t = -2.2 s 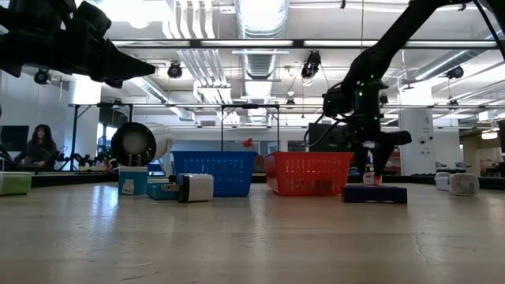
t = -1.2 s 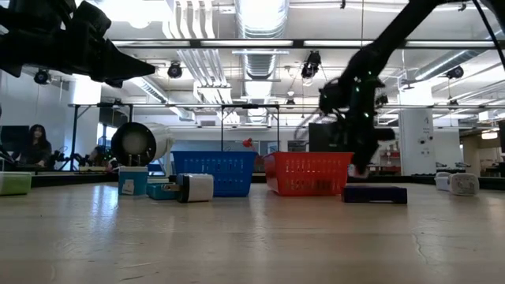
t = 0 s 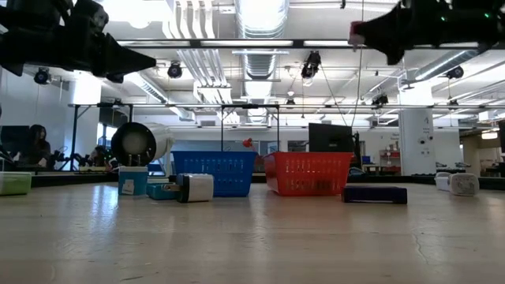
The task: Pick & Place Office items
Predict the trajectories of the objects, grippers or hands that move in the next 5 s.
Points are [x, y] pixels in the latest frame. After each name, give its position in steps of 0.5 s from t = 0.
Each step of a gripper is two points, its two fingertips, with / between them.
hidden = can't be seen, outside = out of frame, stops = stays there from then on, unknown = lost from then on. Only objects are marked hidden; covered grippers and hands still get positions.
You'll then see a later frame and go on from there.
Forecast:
small red and white plug adapter: [357, 35] [378, 39] [383, 45] [379, 56] [374, 59] [373, 59] [365, 70] [340, 95] [311, 123] [296, 146] [300, 164]
robot's left gripper: [156, 61]/[155, 61] [156, 61]/[155, 61] [156, 56]/[156, 55] [156, 57]/[156, 56] [157, 50]/[157, 49] [158, 49]/[158, 49] [158, 49]/[158, 48] [158, 50]/[158, 49] [158, 52]/[157, 52] [158, 53]/[157, 53] [158, 58]/[158, 58]
robot's right gripper: [354, 32]/[354, 37] [376, 38]/[374, 43] [383, 42]/[381, 47] [376, 54]/[375, 59] [371, 57]/[369, 62] [370, 57]/[367, 62] [362, 67]/[361, 71] [340, 69]/[338, 75] [302, 123]/[302, 124] [295, 151]/[294, 151] [296, 155]/[294, 154]

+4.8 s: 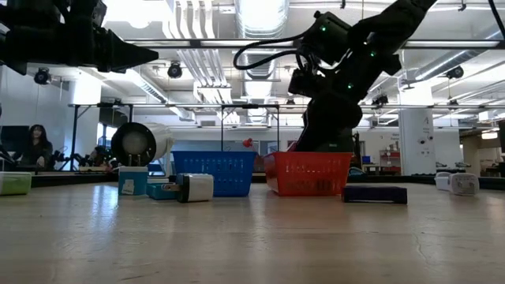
small red and white plug adapter: [299, 155] [302, 178] stops
robot's left gripper: [158, 54]/[158, 54] [158, 57]/[158, 57] [158, 57]/[158, 57] [158, 57]/[158, 57] [158, 57]/[158, 57] [160, 62]/[160, 62] [163, 61]/[163, 61] stops
robot's right gripper: [295, 156]/[294, 155] [299, 157]/[296, 156] [312, 40]/[308, 45] [393, 2]/[391, 4] [397, 26]/[395, 27] [391, 44]/[390, 45] [387, 56]/[386, 57] [386, 58]/[384, 59] [386, 55]/[384, 56] [384, 54]/[383, 55] [375, 76]/[374, 78]

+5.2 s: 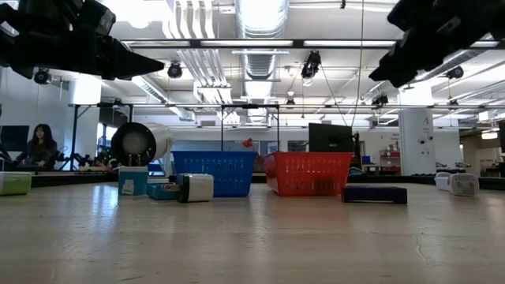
dark blue stapler: [375, 194] [375, 194] [375, 194] [375, 194] [372, 193] [352, 113] [323, 17] [346, 30] [349, 55] [329, 59] [279, 48]
robot's left gripper: [163, 65]/[163, 65] [163, 65]/[163, 65] [163, 64]/[163, 64] [163, 64]/[163, 64] [164, 65]/[163, 64] [164, 65]/[163, 64] [164, 64]/[163, 64] [164, 64]/[163, 64] [164, 60]/[164, 60] [163, 51]/[163, 51] [187, 43]/[181, 38]
robot's right gripper: [374, 77]/[372, 78] [386, 99]/[382, 103] [390, 155]/[379, 162] [384, 201]/[372, 200] [386, 204]/[379, 203] [359, 105]/[349, 114] [323, 3]/[319, 13] [344, 29]/[343, 36] [345, 61]/[344, 65] [329, 67]/[328, 71] [273, 56]/[272, 61]

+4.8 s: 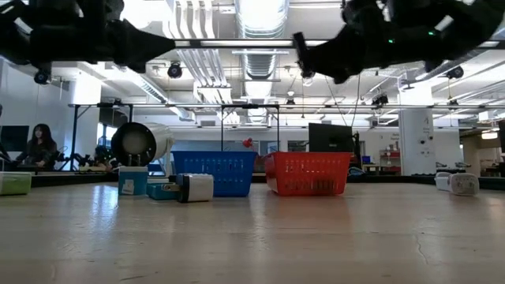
dark blue stapler: [303, 55] [244, 37] [200, 40] [197, 39] [198, 39] [191, 35] [167, 31] [143, 25] [129, 26] [125, 33] [127, 47]
robot's left gripper: [175, 43]/[174, 42] [204, 42]/[194, 30] [209, 42]/[197, 25] [207, 36]/[199, 24] [207, 33]/[200, 26] [197, 26]/[191, 19] [172, 38]/[165, 32] [150, 19]/[142, 12] [134, 19]/[126, 13] [131, 25]/[123, 19] [134, 41]/[128, 38]
robot's right gripper: [299, 58]/[297, 63] [242, 41]/[242, 46] [199, 43]/[201, 48] [196, 40]/[198, 46] [196, 41]/[199, 48] [233, 14]/[233, 28] [335, 11]/[328, 24] [381, 14]/[379, 17] [395, 17]/[395, 17] [393, 42]/[393, 42] [392, 46]/[392, 46]

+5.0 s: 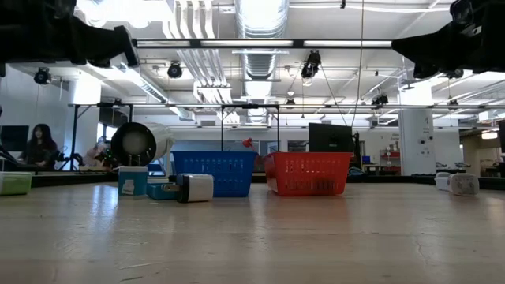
dark blue stapler: [127, 47] [128, 49] [149, 54] [170, 58] [186, 82] [198, 120] [210, 157] [215, 174] [215, 178] stops
robot's left gripper: [134, 41]/[128, 38] [135, 43]/[129, 40] [135, 41]/[129, 37] [163, 43]/[157, 37] [224, 101]/[220, 98] [232, 144]/[225, 142] [226, 150]/[220, 149] [229, 149]/[218, 148] [207, 70]/[198, 68] [160, 46]/[159, 45] [154, 56]/[154, 56]
robot's right gripper: [392, 46]/[392, 46] [392, 45]/[392, 45] [390, 48]/[390, 48] [390, 48]/[390, 48] [390, 48]/[390, 48] [390, 49]/[390, 49] [390, 49]/[390, 49] [390, 50]/[390, 50] [389, 51]/[389, 51] [389, 52]/[389, 52] [386, 57]/[386, 57]

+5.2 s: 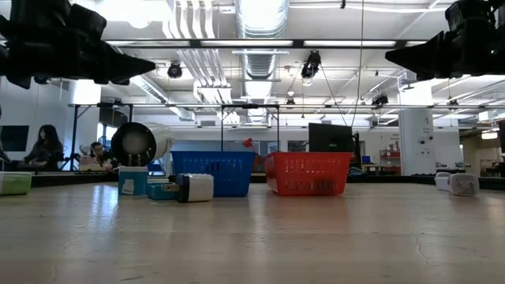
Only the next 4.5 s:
white wall charger: [464, 185] [464, 185] [464, 185] [464, 185] [464, 185] [464, 185] [464, 185] [467, 185] [468, 185] [422, 150]
robot's right gripper: [386, 57]/[386, 57] [386, 56]/[386, 56] [386, 50]/[386, 50] [381, 42]/[381, 42] [362, 82]/[362, 82] [425, 118]/[420, 119] [489, 153]/[455, 157] [487, 179]/[454, 179] [492, 193]/[468, 193] [451, 170]/[434, 170]

